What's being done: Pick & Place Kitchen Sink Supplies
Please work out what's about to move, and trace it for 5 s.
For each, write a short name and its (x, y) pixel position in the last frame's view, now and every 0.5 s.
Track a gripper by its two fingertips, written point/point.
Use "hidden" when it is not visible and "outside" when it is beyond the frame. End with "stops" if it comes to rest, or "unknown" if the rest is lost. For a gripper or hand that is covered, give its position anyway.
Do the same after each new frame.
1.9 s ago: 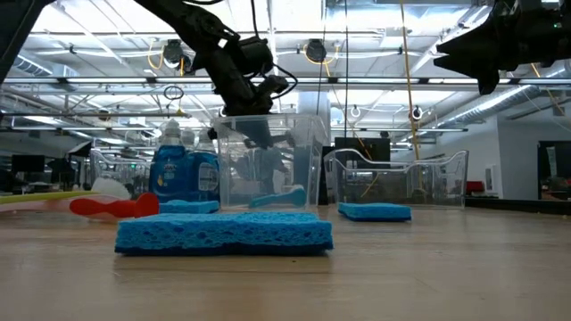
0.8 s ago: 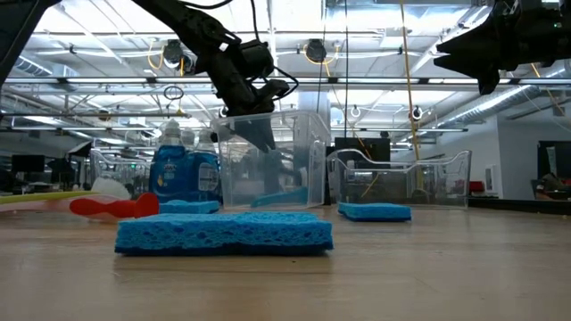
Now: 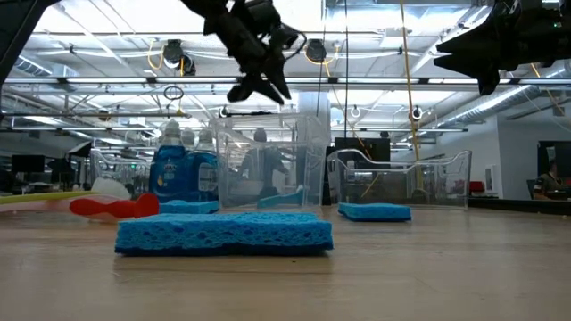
yellow dish brush: (61, 193) (61, 193) (61, 193) (61, 193) (61, 193) (61, 193) (61, 193) (61, 193) (53, 194) (46, 194) (56, 163)
robot's left gripper: (284, 105)/(289, 100) (251, 70)/(256, 66) (189, 53)/(194, 51) (134, 77)/(141, 77) (64, 128)/(74, 126) (22, 156)/(43, 153) (2, 189)/(32, 183) outside/(19, 204) outside/(0, 223) outside (7, 195)/(16, 193)

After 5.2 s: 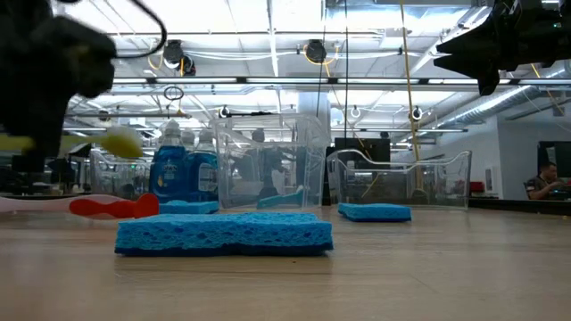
yellow dish brush: (64, 143) hidden hidden hidden (215, 7) (242, 19) (271, 56) (282, 106) (281, 127) (279, 140) (277, 147)
robot's left gripper: (42, 164)/(50, 160) (175, 26)/(175, 13) outside outside outside (246, 27)/(250, 21) (283, 68)/(288, 65) (288, 115)/(292, 112) (277, 134)/(282, 132) (279, 152)/(284, 150) (278, 157)/(282, 155)

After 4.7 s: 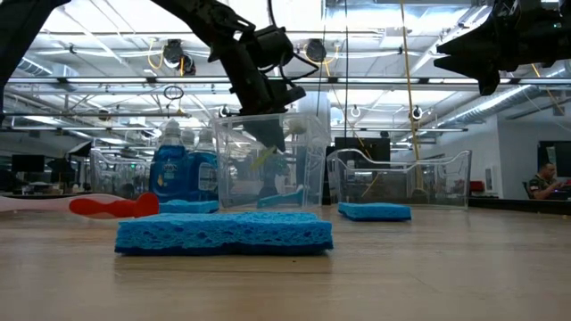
yellow dish brush: (277, 145) (276, 148) (272, 172) (269, 194) stops
robot's left gripper: (279, 152)/(283, 150) (278, 157)/(283, 155) (279, 153)/(290, 149) (286, 82)/(297, 75) (219, 64)/(234, 58) (176, 67)/(194, 65) (119, 90)/(140, 92) (72, 82)/(102, 84) (45, 67)/(91, 68) (94, 91)/(135, 92) (101, 111)/(140, 113)

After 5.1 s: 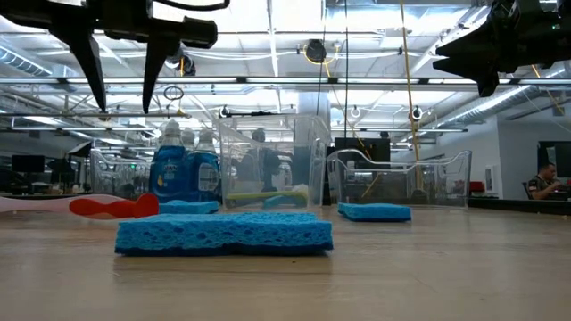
robot's left gripper: (98, 110)/(138, 112) (69, 100)/(110, 107) (36, 88)/(77, 94) (64, 158)/(104, 153) (66, 163)/(106, 158) (72, 162)/(110, 157) (74, 160)/(114, 154) (69, 184)/(111, 178) (43, 184)/(89, 182) (37, 212)/(85, 211) (55, 223)/(100, 219)

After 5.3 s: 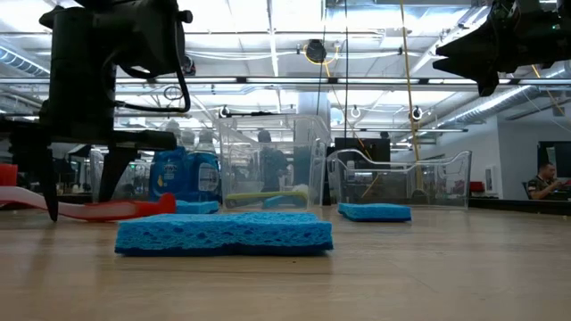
red and white dish brush: (79, 204) (95, 203) (96, 203) (97, 167) (116, 124) (151, 76) (200, 31) (247, 19) hidden hidden hidden
robot's left gripper: (50, 221)/(93, 219) (64, 219)/(77, 218) (61, 219)/(74, 218) (70, 185)/(82, 185) (91, 139)/(102, 139) (139, 103)/(148, 101) (196, 59)/(204, 55) (244, 44)/(250, 40) (315, 9)/(320, 2) outside outside
robot's right gripper: (436, 58)/(434, 69) (436, 58)/(434, 69) (436, 58)/(434, 69) (436, 58)/(434, 69) (436, 59)/(434, 69) (436, 59)/(434, 69) (446, 48)/(438, 57) (453, 52)/(445, 61) (460, 48)/(451, 59) stops

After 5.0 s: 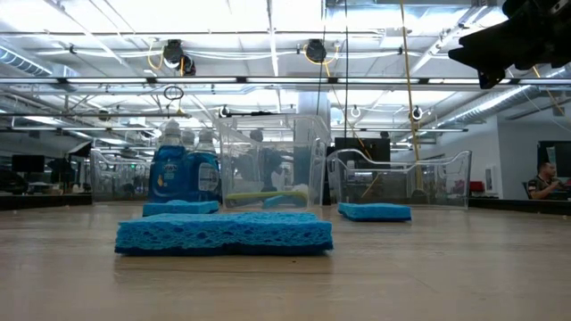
red and white dish brush: hidden (332, 1) (307, 32) (284, 72) (280, 98) (280, 121) (277, 124) (278, 123) (282, 149) (281, 171) (273, 177)
robot's left gripper: outside outside (304, 34)/(307, 29) (282, 74)/(285, 70) (287, 117)/(291, 114) (283, 128)/(287, 126) (277, 132)/(281, 130) (276, 132)/(282, 129) (276, 132)/(283, 128) (277, 132)/(284, 128) (300, 97)/(306, 91)

